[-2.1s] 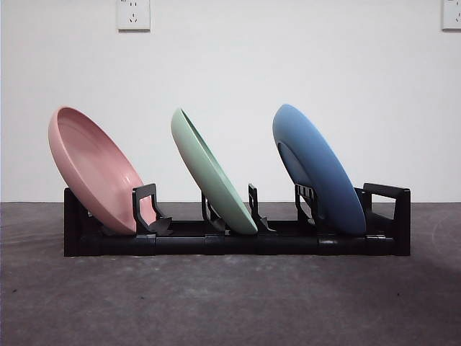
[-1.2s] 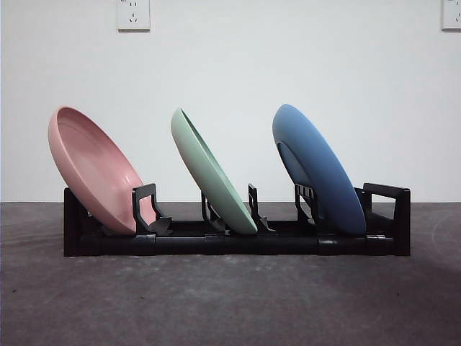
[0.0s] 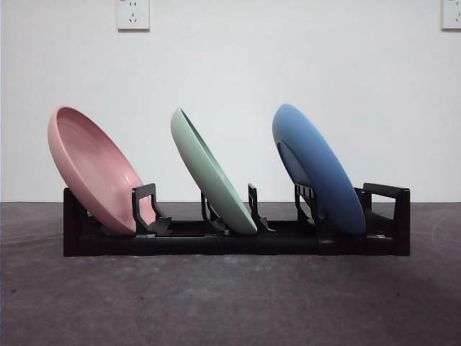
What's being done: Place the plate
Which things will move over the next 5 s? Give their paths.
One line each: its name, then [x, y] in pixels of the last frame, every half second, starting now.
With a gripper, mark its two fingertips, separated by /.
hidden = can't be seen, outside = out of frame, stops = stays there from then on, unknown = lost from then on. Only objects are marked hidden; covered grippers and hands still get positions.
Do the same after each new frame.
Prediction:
blue plate: [319, 170] [319, 170] [319, 170] [319, 170] [319, 169] [311, 145] [319, 82] [365, 107] [303, 203] [241, 264] [236, 293]
right gripper: outside outside outside [346, 59]/[382, 82] [279, 111]/[304, 121] [275, 102]/[284, 98] [289, 29]/[297, 26] [374, 76]/[381, 71] [319, 217]/[327, 209] [223, 254]/[232, 242] [238, 179]/[258, 177]

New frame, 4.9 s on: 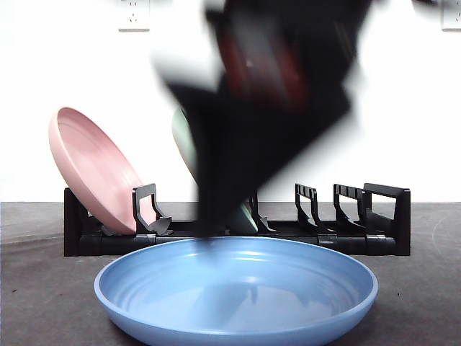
pink plate: [102, 171] [102, 171] [101, 171] [98, 166] [78, 110] [45, 99] [42, 145] [100, 190] [192, 247] [236, 280] [236, 281]
left gripper: outside [1, 76]/[32, 68] [52, 105]/[88, 100] [57, 115]/[67, 115] [27, 67]/[37, 67] [0, 36]/[3, 35] outside outside [119, 250]/[133, 247] [105, 239]/[145, 225] [13, 86]/[48, 70]
right gripper: [204, 244]/[213, 228] [323, 19]/[366, 52] [348, 0]/[389, 33] [352, 0]/[391, 35] [352, 1]/[391, 35] [352, 1]/[391, 35] [352, 3]/[392, 34] [347, 4]/[389, 31] [334, 1]/[376, 21] [328, 0]/[370, 17] [254, 0]/[296, 29]

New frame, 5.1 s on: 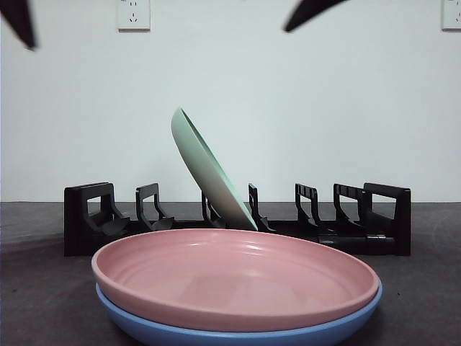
green plate: [212, 172] [212, 172] [212, 172] [204, 150] [178, 68] [166, 79] [195, 172] [231, 254] [237, 269] stops
right gripper: [243, 0]/[286, 30] [154, 62]/[197, 84] [159, 114]/[188, 124] [161, 98]/[171, 95] [143, 26]/[152, 24] outside [136, 159]/[147, 147] [173, 288]/[183, 266] [288, 118]/[313, 113] [331, 60]/[339, 63] [333, 55]/[339, 60]

